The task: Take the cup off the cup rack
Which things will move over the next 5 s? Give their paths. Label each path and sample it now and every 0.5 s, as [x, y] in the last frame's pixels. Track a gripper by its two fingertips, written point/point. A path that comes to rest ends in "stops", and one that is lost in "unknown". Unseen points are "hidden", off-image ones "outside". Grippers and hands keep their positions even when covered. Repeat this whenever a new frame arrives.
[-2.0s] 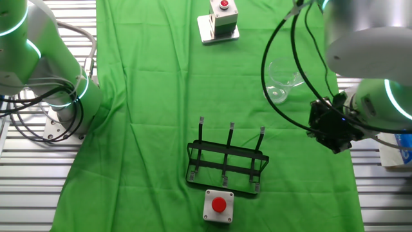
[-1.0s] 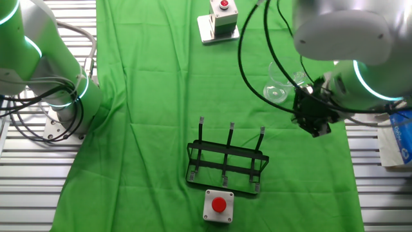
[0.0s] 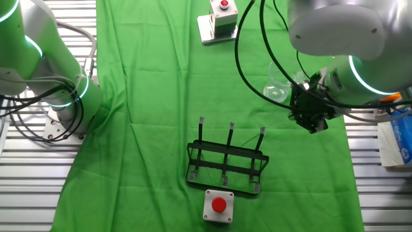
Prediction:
gripper: [292, 117]/[292, 117] [292, 117]/[292, 117] [292, 117]/[292, 117] [293, 120]/[293, 120] [297, 126]/[297, 126] [304, 135]/[304, 135] [305, 135]/[305, 135] [301, 132]/[301, 132] stops

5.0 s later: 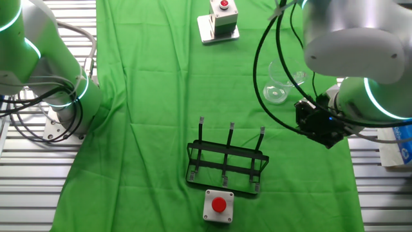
gripper: [300, 130]/[300, 130] [298, 129]/[298, 129] [294, 125]/[294, 125] [281, 110]/[281, 110] [265, 99]/[265, 99] [259, 90]/[259, 90] [259, 89]/[259, 89] [259, 89]/[259, 89] [259, 90]/[259, 90] [261, 96]/[261, 96] [269, 102]/[269, 102]

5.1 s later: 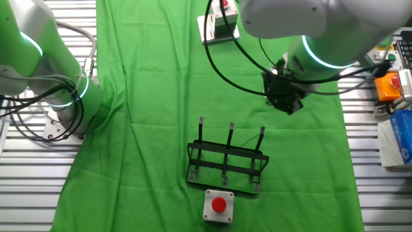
gripper: [270, 103]/[270, 103] [273, 105]/[273, 105] [273, 106]/[273, 106] [274, 108]/[274, 108] [275, 110]/[275, 110] [279, 119]/[279, 119] [282, 123]/[282, 123] [282, 122]/[282, 122] [276, 114]/[276, 114] stops

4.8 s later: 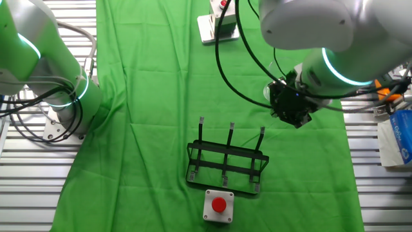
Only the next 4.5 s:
gripper: [275, 114]/[275, 114] [274, 114]/[274, 114] [274, 114]/[274, 114] [276, 112]/[276, 112] [282, 101]/[282, 101] [282, 100]/[282, 100] [281, 100]/[281, 100] [282, 100]/[282, 100] [282, 96]/[282, 96] [281, 95]/[281, 95]

